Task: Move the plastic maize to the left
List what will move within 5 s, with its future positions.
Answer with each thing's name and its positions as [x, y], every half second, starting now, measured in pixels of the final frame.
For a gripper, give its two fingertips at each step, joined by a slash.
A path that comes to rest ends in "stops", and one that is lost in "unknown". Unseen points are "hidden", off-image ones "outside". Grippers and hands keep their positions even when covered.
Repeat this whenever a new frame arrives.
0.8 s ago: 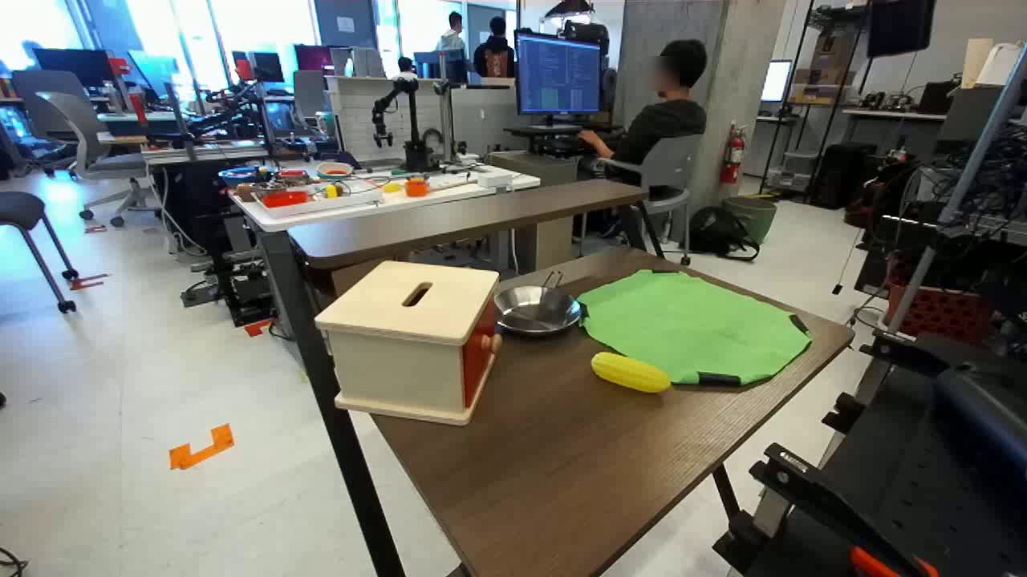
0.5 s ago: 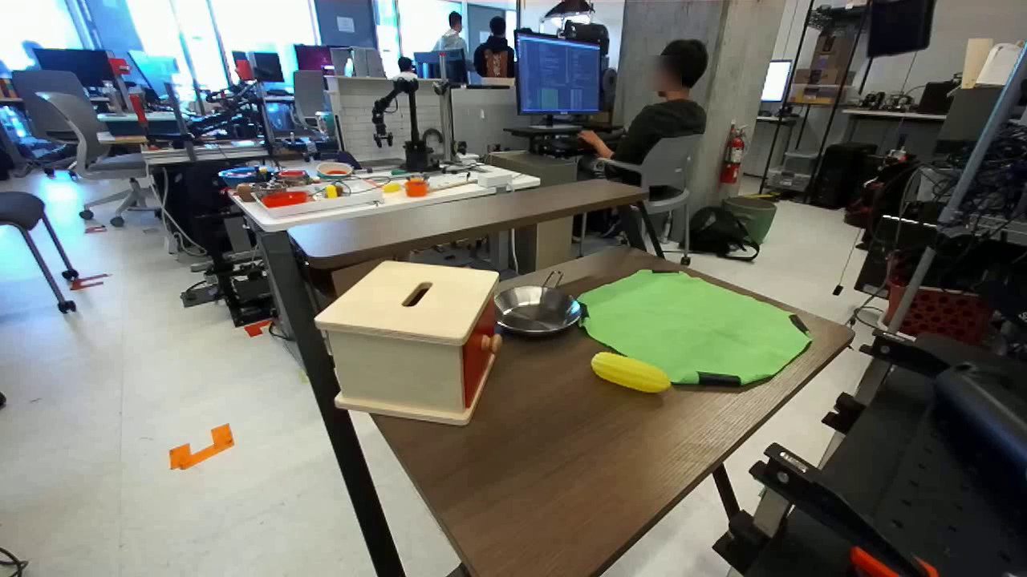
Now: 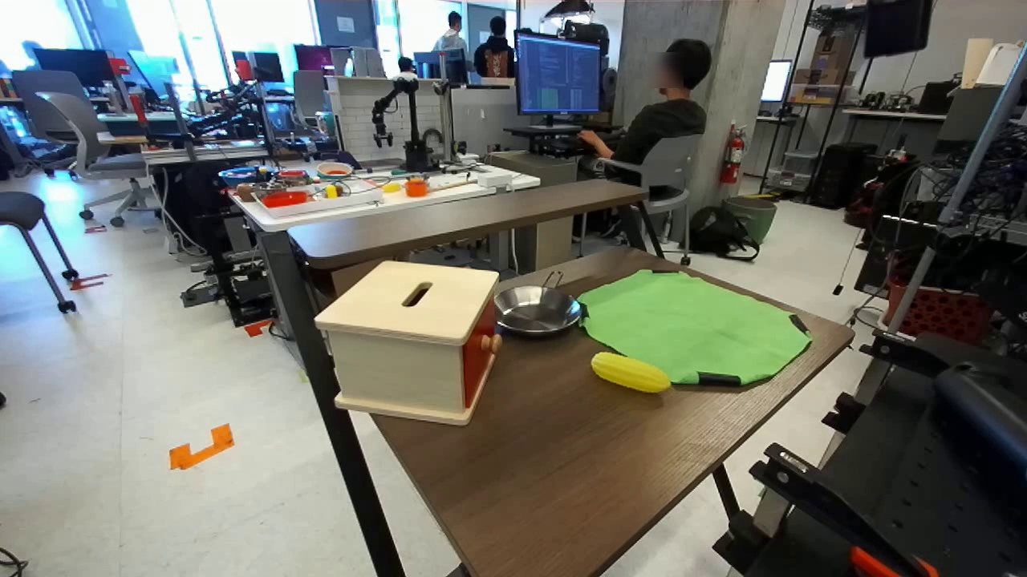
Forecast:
yellow plastic maize: [631, 372] [631, 372] [631, 372] [631, 372] [631, 372] [628, 372] [621, 373] [637, 353] [666, 340] [625, 346] [599, 376]
gripper: [907, 49]/[894, 52] [776, 106]/[737, 115] [702, 212]/[658, 231] [664, 286]/[622, 307] [652, 337]/[610, 363] [646, 364]/[606, 389] [628, 369]/[611, 379] [642, 351]/[632, 356] [667, 337]/[660, 343] [629, 334]/[622, 342] [590, 368]/[584, 379]

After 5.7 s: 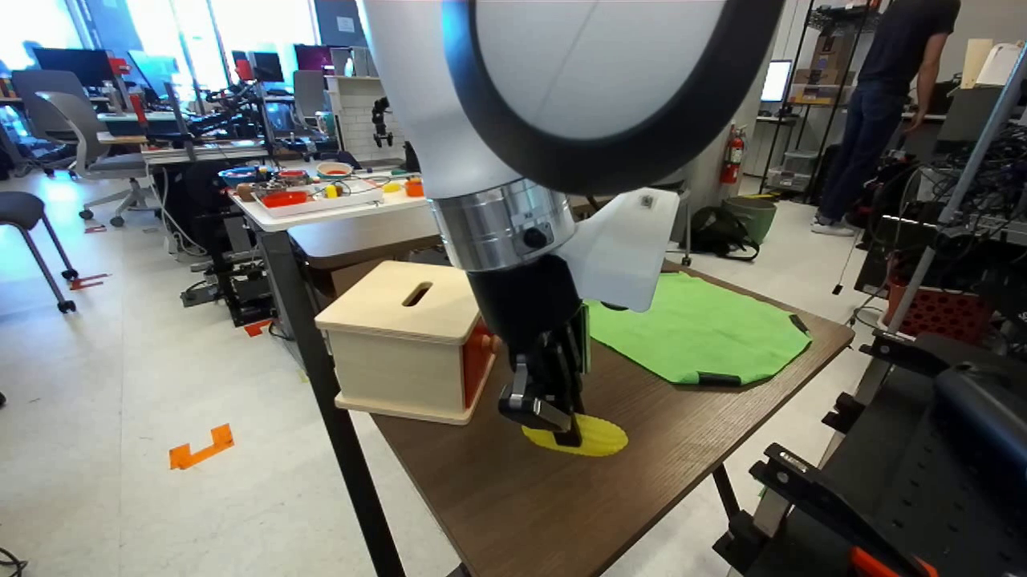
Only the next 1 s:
yellow plastic maize: [575, 433] [551, 455] [541, 473]
gripper: [575, 425]/[570, 438] [552, 445]/[547, 459] [542, 448]/[531, 481]

